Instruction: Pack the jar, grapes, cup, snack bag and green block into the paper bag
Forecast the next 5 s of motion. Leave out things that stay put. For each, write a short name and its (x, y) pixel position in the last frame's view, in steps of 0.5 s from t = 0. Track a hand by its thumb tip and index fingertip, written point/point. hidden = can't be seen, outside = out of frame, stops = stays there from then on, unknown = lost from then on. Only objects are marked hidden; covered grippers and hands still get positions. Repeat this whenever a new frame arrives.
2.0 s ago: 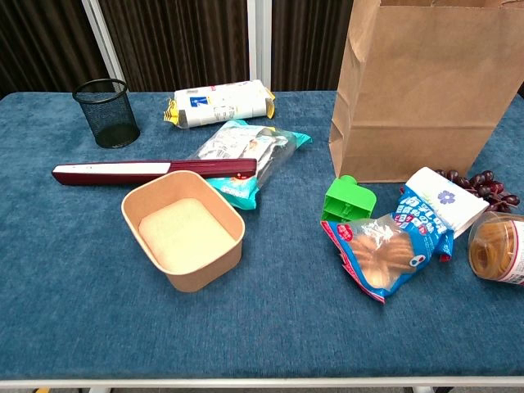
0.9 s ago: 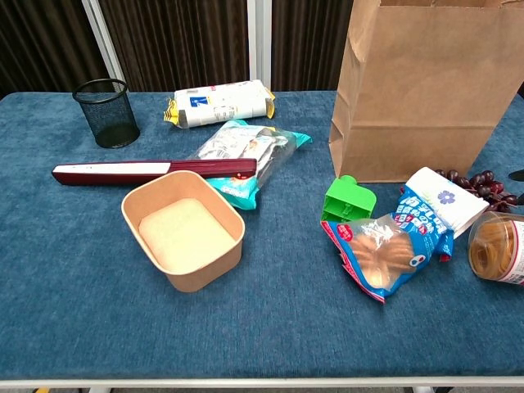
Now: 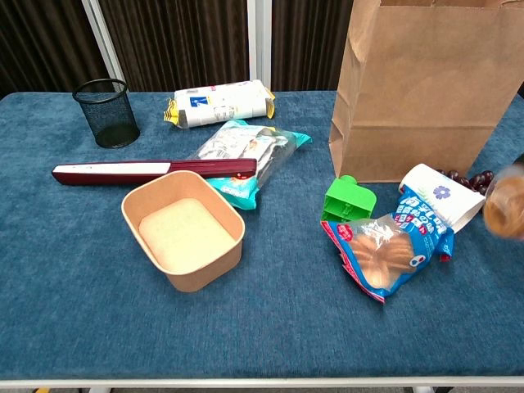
clear jar of biscuits: (514, 203) hidden hidden (449, 2) hidden hidden hidden hidden hidden hidden hidden
bunch of purple grapes: (481, 192) (481, 192) (481, 192) (481, 192) (481, 192) (481, 192) (481, 192) (481, 192) (481, 193) (486, 202) (492, 173)
white floral paper cup: (442, 198) (442, 198) (442, 198) (442, 198) (442, 198) (442, 198) (442, 198) (442, 198) (443, 200) (449, 210) (447, 214)
robot hand: (522, 229)/(501, 174) outside outside outside (473, 2)/(450, 0) outside outside (499, 214)/(477, 170) (482, 216)/(469, 181) (495, 222)/(469, 193) (500, 178)/(486, 156)

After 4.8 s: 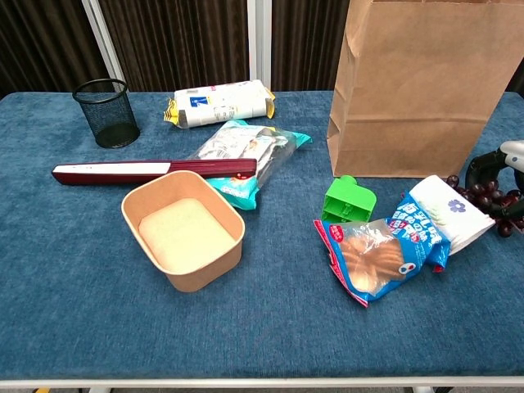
bunch of purple grapes: (490, 203) (495, 128) hidden hidden hidden hidden hidden hidden hidden hidden hidden
white floral paper cup: (449, 214) (444, 214) (443, 214) (443, 214) (443, 214) (443, 214) (443, 214) (443, 214) (442, 215) (473, 189) hidden
robot hand: (490, 212)/(476, 190) (515, 127)/(501, 105) outside outside (470, 3)/(446, 0) outside outside (497, 224)/(461, 170) (476, 224)/(443, 179) (490, 185)/(457, 168) outside

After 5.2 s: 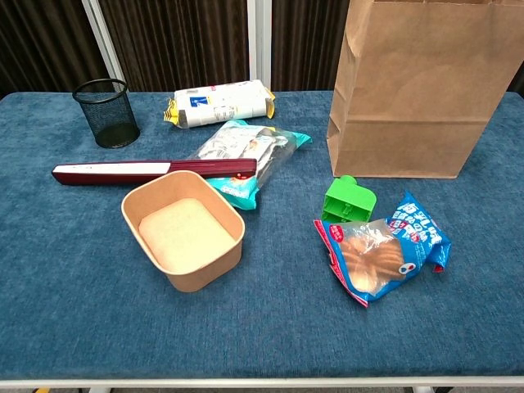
blue snack bag: (382, 251) (382, 251) (382, 251) (382, 251) (382, 251) (382, 251) (383, 250) (391, 217) (418, 102) hidden hidden
robot hand: outside outside outside outside outside (483, 201)/(427, 140) (439, 258)/(398, 207) (434, 234)/(411, 190) (466, 133)/(456, 75) outside outside

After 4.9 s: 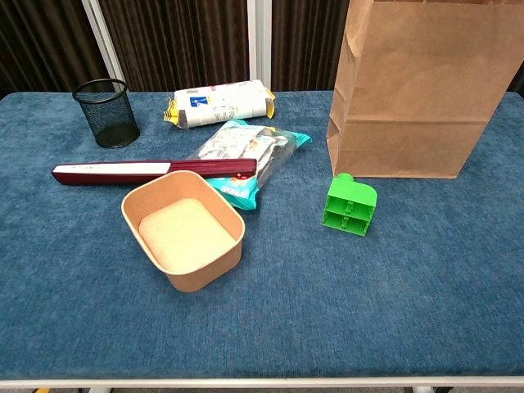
green toy block: (349, 205) (349, 205) (349, 205) (349, 205) (349, 205) (349, 205) (349, 205) (341, 203) (323, 128) hidden hidden
robot hand: outside outside outside outside (495, 126)/(443, 83) (398, 223)/(341, 160) (380, 217)/(330, 163) (359, 219)/(318, 190) (346, 154)/(298, 101) outside outside

